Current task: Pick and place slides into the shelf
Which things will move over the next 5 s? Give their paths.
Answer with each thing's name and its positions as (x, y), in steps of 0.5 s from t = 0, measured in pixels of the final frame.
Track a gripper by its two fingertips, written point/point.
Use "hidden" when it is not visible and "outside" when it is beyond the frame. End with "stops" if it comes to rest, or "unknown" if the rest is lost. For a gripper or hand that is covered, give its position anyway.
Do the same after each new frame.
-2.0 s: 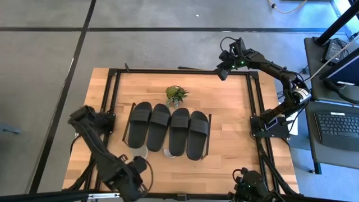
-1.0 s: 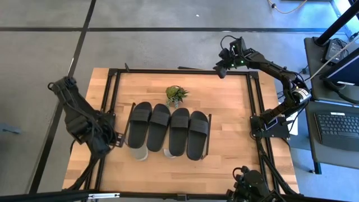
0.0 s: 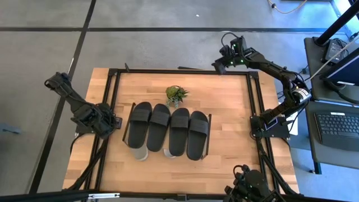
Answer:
black slide sandal: (158, 127) (158, 127) (158, 127) (158, 127) (158, 127) (158, 127) (159, 127) (160, 128) (165, 130) stops
black slide sandal: (197, 135) (197, 135) (197, 135) (197, 135) (197, 135) (197, 135) (198, 135) (199, 136) (204, 139) stops
robot's left gripper: (109, 125)/(114, 125) (113, 124)/(118, 126) (114, 125)/(117, 129) (119, 121)/(121, 125) (115, 116)/(118, 119) (114, 116)/(117, 119) (117, 116)/(120, 120) (118, 116)/(119, 120) (121, 116)/(122, 121) (122, 117)/(123, 122) (130, 118)/(131, 123)

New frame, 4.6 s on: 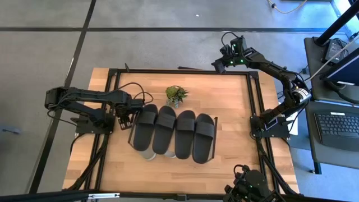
robot's left gripper: (122, 117)/(123, 122) (128, 119)/(130, 123) (124, 119)/(126, 123) (124, 117)/(127, 121) (123, 116)/(127, 119) (123, 113)/(127, 116) (120, 101)/(125, 103) (132, 87)/(134, 90) (157, 134)/(155, 140) (162, 163)/(163, 170) (155, 174)/(157, 180)

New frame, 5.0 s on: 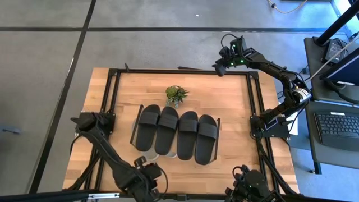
robot's left gripper: (155, 174)/(157, 180) (150, 162)/(153, 167) (151, 162)/(153, 167) (155, 167)/(157, 173) (150, 162)/(152, 168) (150, 159)/(152, 164) (152, 159)/(153, 164) (152, 159)/(154, 164) (152, 159)/(154, 164) (153, 161)/(153, 161) (152, 162)/(152, 162)

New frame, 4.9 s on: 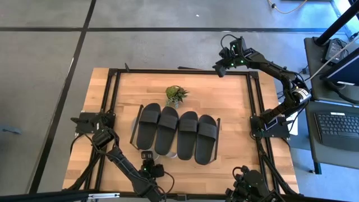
robot's left gripper: (152, 162)/(152, 162) (151, 163)/(151, 163) (147, 161)/(147, 161) (149, 160)/(149, 160) (153, 158)/(152, 159) (154, 159)/(153, 161) (152, 159)/(151, 164) (155, 176)/(157, 181) (156, 167)/(160, 171) (152, 165)/(157, 168) (152, 161)/(156, 164)

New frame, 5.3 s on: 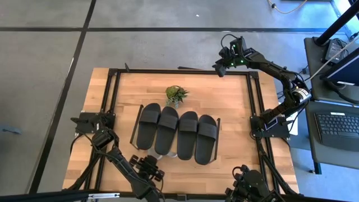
robot's left gripper: (148, 158)/(153, 161) (145, 156)/(150, 158) (141, 163)/(145, 165) (143, 186)/(148, 190) (161, 153)/(165, 158) (145, 77)/(150, 83) (125, 62)/(130, 66) (124, 62)/(130, 64) (123, 61)/(128, 63) (111, 65)/(117, 67) (105, 71)/(110, 73)
robot's right gripper: (212, 66)/(215, 63) (212, 66)/(215, 63) (212, 67)/(215, 63) (212, 67)/(215, 63) (213, 68)/(215, 65) (213, 68)/(215, 65) (207, 64)/(209, 61) (198, 66)/(200, 63) (194, 72)/(196, 68) (200, 75)/(201, 71) (214, 79)/(214, 74)

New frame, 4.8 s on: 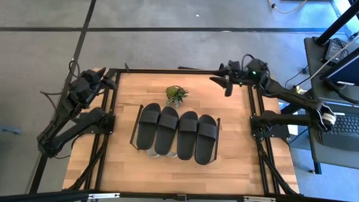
robot's left gripper: (106, 67)/(112, 69) (101, 73)/(105, 74) (113, 76)/(117, 77) (118, 81)/(122, 82) stops
robot's right gripper: (208, 78)/(209, 73) (217, 79)/(218, 74) (219, 83)/(219, 78) (221, 84)/(221, 78) (222, 86)/(222, 80) (223, 87)/(223, 81) (227, 90)/(227, 84) (230, 91)/(231, 86) (231, 94)/(232, 88) (235, 96)/(236, 90) (234, 93)/(236, 87)

